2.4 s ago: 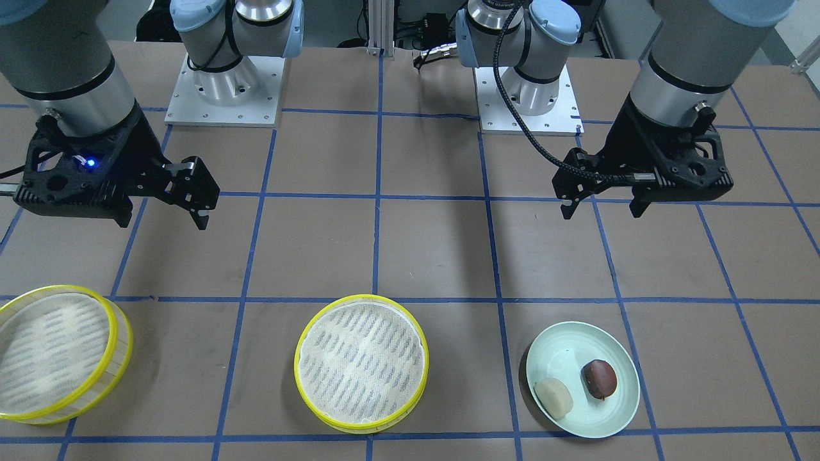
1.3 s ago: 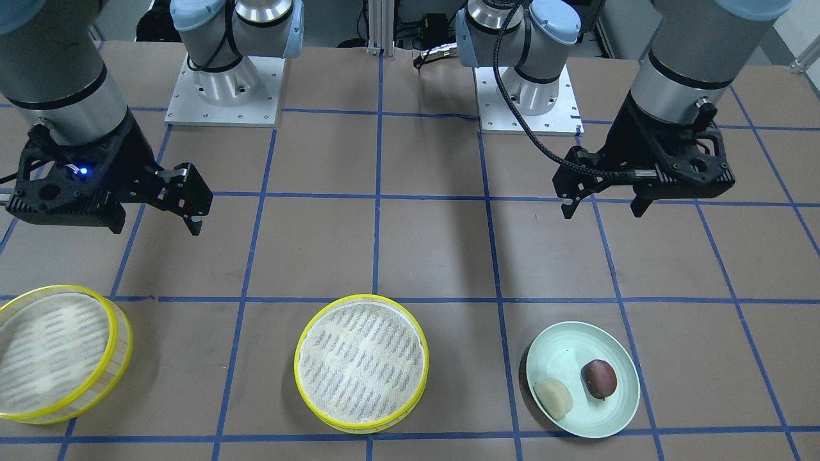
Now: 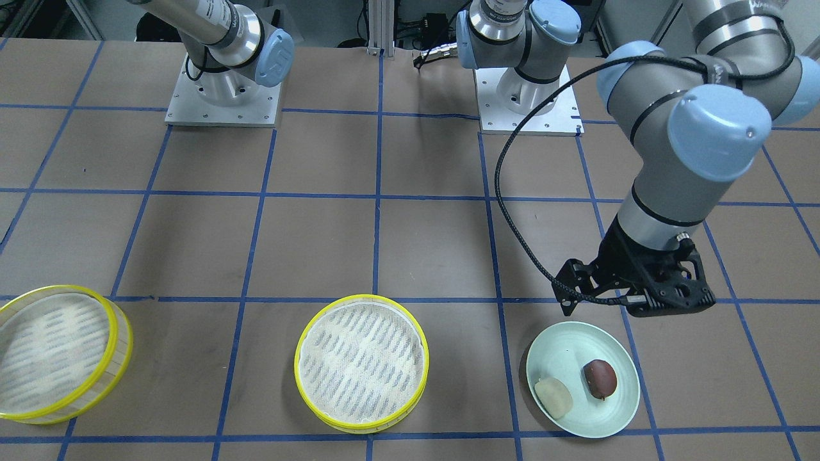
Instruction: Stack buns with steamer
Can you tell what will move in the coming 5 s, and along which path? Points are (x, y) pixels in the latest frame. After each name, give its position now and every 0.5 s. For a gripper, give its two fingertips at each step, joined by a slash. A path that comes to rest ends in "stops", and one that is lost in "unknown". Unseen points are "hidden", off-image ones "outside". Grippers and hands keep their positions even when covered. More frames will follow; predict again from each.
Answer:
yellow-rimmed steamer tray: (55, 355) (55, 355) (55, 355) (54, 352) (53, 348) (60, 335) (73, 320) (112, 310) (142, 306) (167, 303) (192, 301)
white bun: (553, 397) hidden hidden hidden (579, 402) (518, 400) (446, 395) (401, 369) (386, 361) stops
robot's left gripper: (620, 307)/(563, 312) (607, 364)/(557, 371) (587, 384)/(544, 392) (570, 392)/(543, 398) (566, 401)/(561, 402) (535, 407)/(531, 408) (444, 393)/(440, 394) (392, 371)/(388, 373) (405, 354)/(371, 366) (402, 346)/(359, 363) (440, 347)/(393, 361)
robot's right gripper: outside outside outside outside outside outside outside (41, 303)/(34, 303) (74, 294)/(67, 293) (97, 291)/(90, 290) (110, 290)/(104, 290)

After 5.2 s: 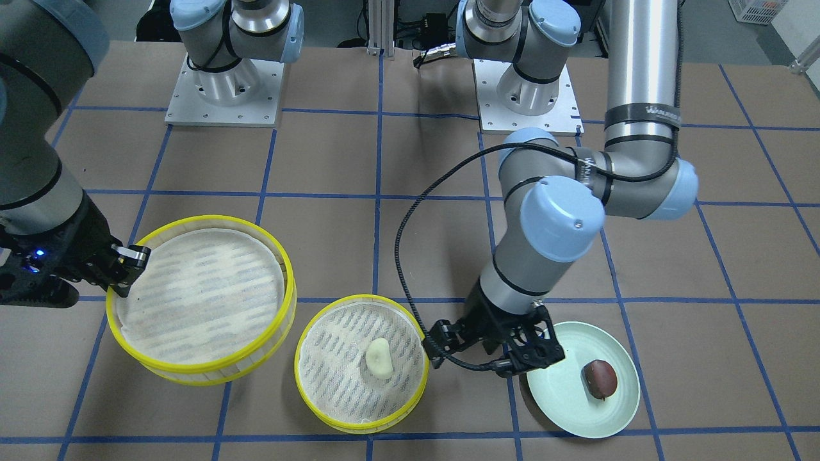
yellow-rimmed steamer tray: (201, 300) (285, 323) (327, 337) (341, 343) (356, 350) stops
brown bun: (600, 378) (600, 378) (601, 378) (603, 379) (604, 380) (609, 386) (573, 382) (518, 374) (463, 366) (434, 356) (407, 347)
robot's left gripper: (476, 350)/(428, 364) (575, 361)/(524, 368) (630, 370)/(578, 369) (627, 372)/(580, 371) (611, 374)/(577, 374) (604, 379)/(593, 380) (595, 383)/(586, 384) (535, 376)/(529, 377) (456, 357)/(450, 359) (399, 342)/(393, 344) (404, 333)/(372, 344)
robot's right gripper: (124, 290)/(117, 290) (211, 305)/(205, 304) (274, 328)/(269, 327) (285, 336)/(280, 335) (294, 335)/(289, 334) (296, 338)/(291, 337) (296, 336)/(291, 335) (305, 336)/(281, 331) (290, 304)/(232, 298) (223, 228)/(156, 227) (229, 206)/(162, 207)

